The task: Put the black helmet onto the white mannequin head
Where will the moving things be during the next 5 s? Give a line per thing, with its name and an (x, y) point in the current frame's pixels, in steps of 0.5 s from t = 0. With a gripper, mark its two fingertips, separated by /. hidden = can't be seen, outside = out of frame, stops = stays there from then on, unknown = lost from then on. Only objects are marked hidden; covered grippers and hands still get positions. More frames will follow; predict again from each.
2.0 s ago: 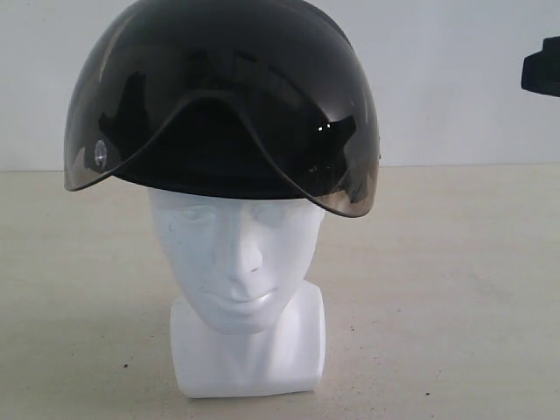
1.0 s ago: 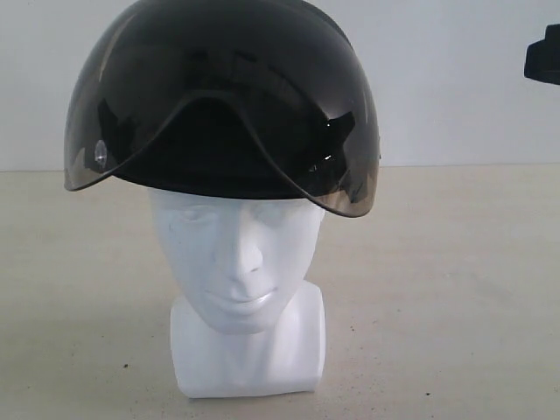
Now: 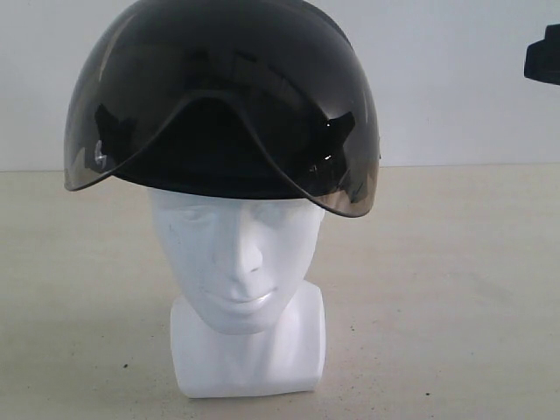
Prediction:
black helmet with tinted visor: (222, 103) (222, 103) (222, 103) (222, 103) (224, 106) (226, 109) (229, 116) (232, 126) (230, 146) (228, 156) (227, 160)
left gripper: outside outside (75, 12)/(75, 5) (112, 3)/(112, 0) (119, 19)/(120, 12) (118, 26)/(120, 18) (115, 42)/(117, 33) (111, 63)/(113, 53) (112, 77)/(114, 68) (115, 86)/(117, 76) (114, 91)/(117, 82)
right gripper: (526, 70)/(528, 52) outside outside (350, 0)/(353, 0) (294, 1)/(299, 2) (286, 3)/(291, 7) (283, 9)/(288, 15) (281, 18)/(287, 26) (274, 58)/(280, 68) (267, 125)/(272, 135) (281, 193)/(286, 202)

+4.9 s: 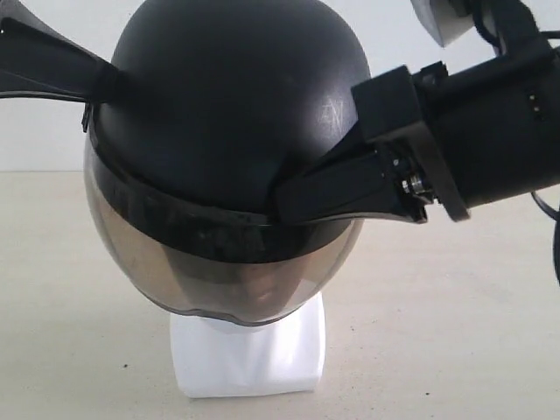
black helmet with tinted visor: (227, 159) (226, 161) (225, 162) (224, 163) (224, 164) (220, 164) (219, 164) (215, 162) (222, 163) stops
left gripper: (116, 89)/(119, 81) (107, 96)/(110, 88) (98, 103)/(100, 96) (87, 119)/(89, 111) (83, 115)/(85, 108) (86, 81)/(88, 73) (89, 69)/(92, 61) (98, 45)/(101, 37) (105, 38)/(109, 29) outside outside
right gripper: (275, 199)/(280, 208) (307, 167)/(310, 175) (338, 134)/(341, 141) (360, 84)/(361, 91) (346, 46)/(345, 55) (346, 53)/(345, 62) (351, 72)/(350, 80) (357, 108)/(357, 116) (362, 86)/(361, 95) outside outside

